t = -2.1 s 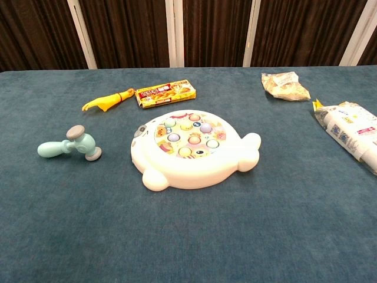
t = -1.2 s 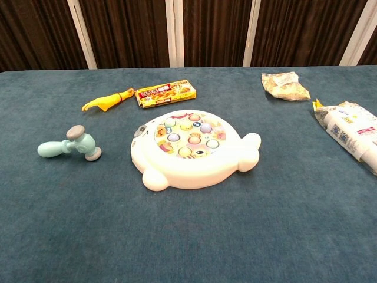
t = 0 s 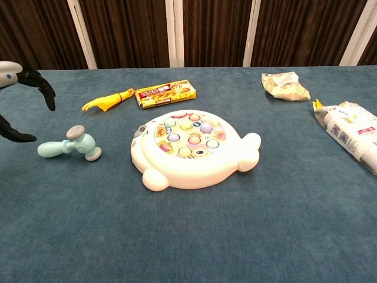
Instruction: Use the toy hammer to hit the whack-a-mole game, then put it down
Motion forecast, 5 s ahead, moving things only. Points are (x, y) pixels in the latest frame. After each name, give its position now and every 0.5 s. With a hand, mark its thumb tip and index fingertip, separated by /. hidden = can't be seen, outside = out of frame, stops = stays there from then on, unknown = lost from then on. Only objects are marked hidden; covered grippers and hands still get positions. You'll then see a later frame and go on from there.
light blue toy hammer: (72, 146) (72, 146) (72, 146) (72, 146) (72, 145) (74, 142) (79, 136) (91, 124) (118, 95) (147, 90) (150, 101)
left robot hand: (36, 139)/(53, 110) (57, 143)/(66, 125) (66, 146)/(73, 131) (71, 149)/(78, 132) (74, 150)/(79, 135) (77, 147)/(80, 133) (82, 141)/(85, 127) (93, 129)/(96, 115) (121, 100)/(126, 85) (152, 93)/(160, 80) (155, 104)/(164, 90)

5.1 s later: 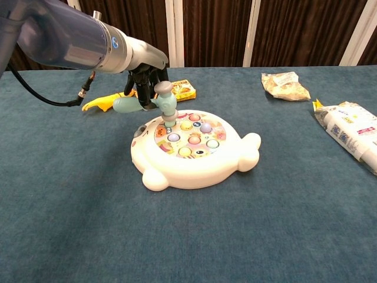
light blue toy hammer: (150, 103) (148, 107) (148, 110) (158, 101) (164, 106) (160, 107) (160, 111) (161, 111) (154, 98) (116, 101) (65, 127)
left robot hand: (156, 106)/(164, 91) (153, 110)/(161, 94) (153, 114)/(162, 98) (163, 105)/(172, 89) (169, 109)/(180, 92) (166, 110)/(178, 94) (166, 115)/(179, 99) (166, 115)/(179, 98) (160, 102)/(171, 85) (121, 104)/(131, 88) (69, 132)/(80, 116)

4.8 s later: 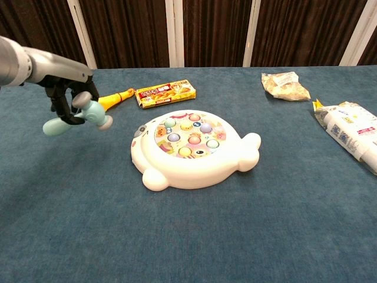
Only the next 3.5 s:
light blue toy hammer: (81, 116) (42, 144) (47, 150) stops
left robot hand: (84, 121)/(94, 105) (47, 148)/(58, 133) (51, 154)/(61, 140) (47, 154)/(59, 140) (45, 154)/(58, 140) outside outside outside

